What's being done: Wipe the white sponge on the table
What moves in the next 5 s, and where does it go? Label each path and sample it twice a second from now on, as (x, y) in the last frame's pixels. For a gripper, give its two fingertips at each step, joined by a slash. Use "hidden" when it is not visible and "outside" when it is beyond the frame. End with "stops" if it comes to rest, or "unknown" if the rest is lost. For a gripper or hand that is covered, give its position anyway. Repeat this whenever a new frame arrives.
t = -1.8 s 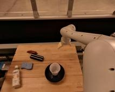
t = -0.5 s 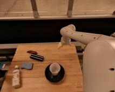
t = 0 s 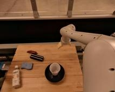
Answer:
robot's right gripper: (58, 49)/(68, 46) (50, 50)/(60, 46) (36, 56)/(46, 49) (33, 59)/(42, 51) (32, 60)/(41, 52) (24, 63)/(32, 55) (20, 68)/(27, 58) (20, 69)/(27, 59) (21, 71)/(28, 62) (22, 73)/(30, 64) (24, 73)/(30, 66)

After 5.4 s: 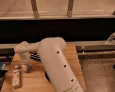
blue-grey sponge: (26, 68) (25, 69) (26, 68) (31, 67) (33, 65) (30, 62) (22, 65) (23, 72) (33, 73) (39, 67) (34, 63)
white plastic bottle: (17, 78) (17, 78) (17, 78) (17, 78) (17, 78) (17, 78) (17, 78) (15, 81) stops
robot's right gripper: (26, 71)/(29, 68) (27, 69)/(28, 68) (29, 68)/(30, 67) (35, 68)/(35, 67) (38, 64)/(38, 64) (33, 61)/(33, 61) (26, 64)/(26, 63) (25, 72)/(26, 71) (37, 74)/(37, 73) (43, 67)/(44, 66) (38, 62)/(38, 62)

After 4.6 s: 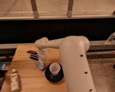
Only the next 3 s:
blue-grey sponge: (40, 66) (33, 62) (27, 66) (32, 68) (35, 66) (30, 62) (23, 64)
robot's right gripper: (43, 66)/(44, 65) (36, 62)/(37, 61) (30, 65)/(30, 65) (34, 70)/(35, 70) (39, 66)/(40, 65) (34, 61)/(34, 61) (25, 63)/(25, 63)

